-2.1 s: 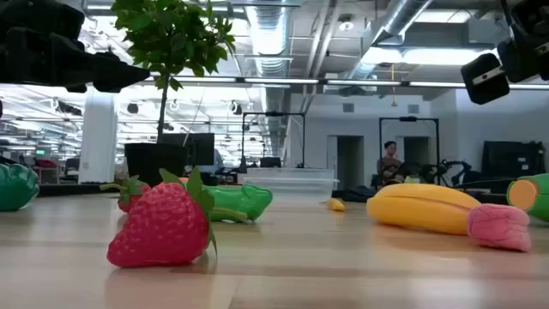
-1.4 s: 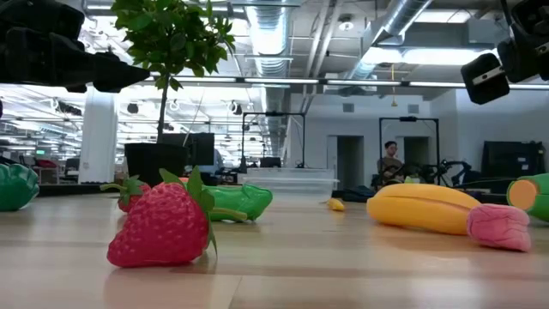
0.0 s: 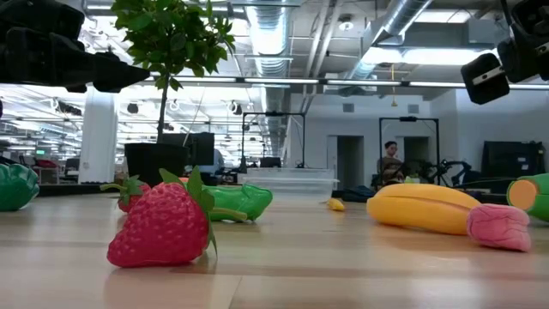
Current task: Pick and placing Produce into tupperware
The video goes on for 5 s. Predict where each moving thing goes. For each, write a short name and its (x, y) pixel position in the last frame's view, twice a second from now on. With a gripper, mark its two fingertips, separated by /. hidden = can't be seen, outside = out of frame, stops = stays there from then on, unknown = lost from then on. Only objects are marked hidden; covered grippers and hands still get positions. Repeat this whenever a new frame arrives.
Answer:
robot's left gripper: (149, 77)/(127, 71) (149, 77)/(127, 71) (149, 77)/(127, 71) (149, 77)/(127, 71) (150, 80)/(134, 46) (149, 87)/(143, 43) (149, 104)/(153, 67) (144, 97)/(140, 51) (145, 73)/(130, 25) (144, 79)/(133, 31) (137, 37)/outside
robot's right gripper: (542, 15)/(518, 28) (542, 15)/(518, 28) (542, 15)/(518, 28) (542, 15)/(518, 28) outside outside outside outside outside (440, 14)/(434, 26) outside

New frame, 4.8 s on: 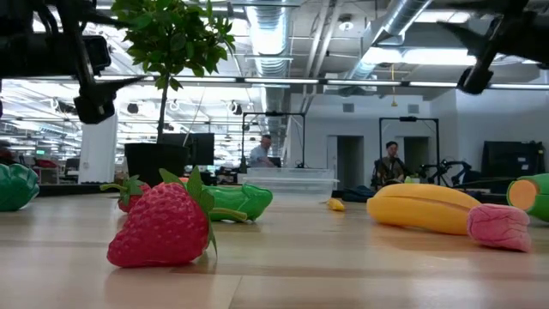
robot's left gripper: (146, 74)/(137, 26) (146, 10)/outside (53, 59)/outside (19, 113)/outside (38, 139)/(3, 141) (7, 139)/outside outside outside outside outside outside
robot's right gripper: (445, 5)/(438, 17) outside outside outside outside/(435, 7) outside/(433, 6) (439, 3)/(436, 13) stops

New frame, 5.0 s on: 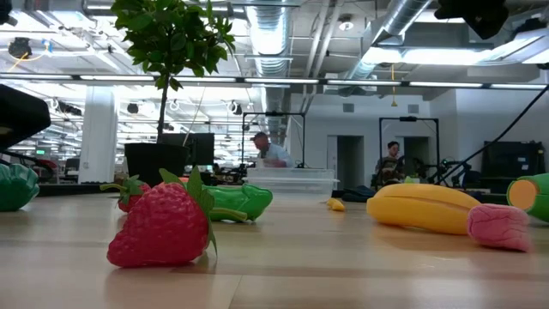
small pink toy peach: hidden hidden hidden (204, 89) (254, 79) (278, 92) (290, 115) (300, 139) (290, 152) (290, 157) (291, 159)
robot's left gripper: outside outside (110, 114)/(93, 103) (216, 97)/(216, 92) (266, 83)/(272, 79) (281, 87)/(288, 83) (305, 132)/(315, 130) (301, 149)/(309, 147) (289, 158)/(297, 158) (290, 163)/(298, 162) (290, 163)/(298, 162)
robot's right gripper: (440, 6)/(437, 16) (440, 6)/(437, 16) (440, 7)/(437, 16) (443, 16)/(440, 25) (443, 21)/(440, 28) (437, 21)/(435, 28) (436, 20)/(435, 28) (436, 23)/(434, 30) (433, 30)/(431, 36) (430, 39)/(429, 45) (428, 36)/(427, 42)

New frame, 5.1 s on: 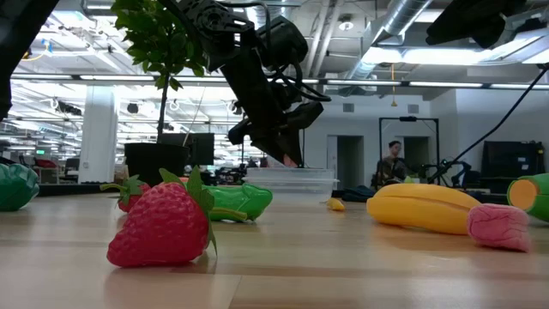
small pink toy peach: (291, 159) (301, 172) (312, 185) (318, 193) stops
robot's left gripper: (290, 163)/(298, 162) (288, 163)/(300, 162) (308, 120)/(316, 114) (302, 82)/(306, 76) (271, 53)/(272, 43) (218, 15)/(219, 3) outside outside outside stops
robot's right gripper: (428, 36)/(427, 42) (428, 36)/(428, 42) (508, 45)/(500, 56) outside outside outside/(536, 168) outside/(534, 172) outside outside outside/(536, 200) outside/(539, 207)

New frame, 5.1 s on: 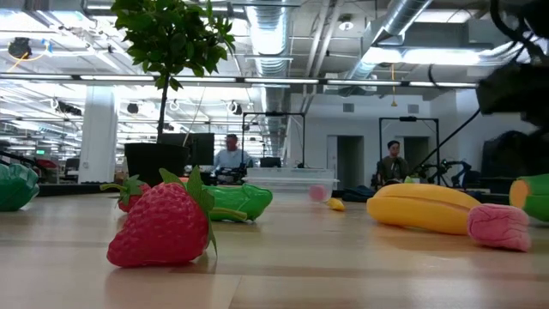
green plush vegetable with orange end: (538, 197) (538, 197) (539, 198) (540, 198) (503, 142) (467, 86) (431, 30) (398, 20) (363, 35) (322, 81) (290, 130)
robot's right gripper: outside/(547, 219) outside outside outside outside (503, 102)/(477, 135) (413, 10)/(400, 51) outside/(368, 29) (346, 17)/(343, 43) (302, 78)/(306, 97) (266, 130)/(277, 141)

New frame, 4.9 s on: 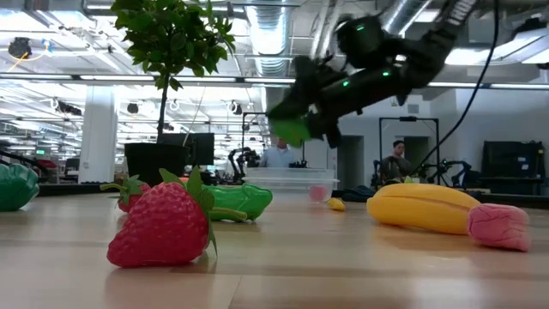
green plush vegetable with orange end: (289, 125) (294, 148) (296, 153) (294, 163) (289, 179) (290, 184) stops
robot's left gripper: outside outside outside outside outside (165, 13)/(166, 7) (87, 86)/(77, 84) (53, 94)/(27, 97) (86, 86)/(64, 86) (49, 125)/(16, 126) (57, 142)/outside
robot's right gripper: (269, 119)/(279, 133) (271, 150)/(283, 157) (277, 155)/(289, 161) (275, 154)/(289, 161) (275, 150)/(288, 158) (298, 114)/(308, 123) (336, 40)/(334, 57) outside/(360, 15) outside/(361, 22) outside/(363, 14) outside/(361, 9)

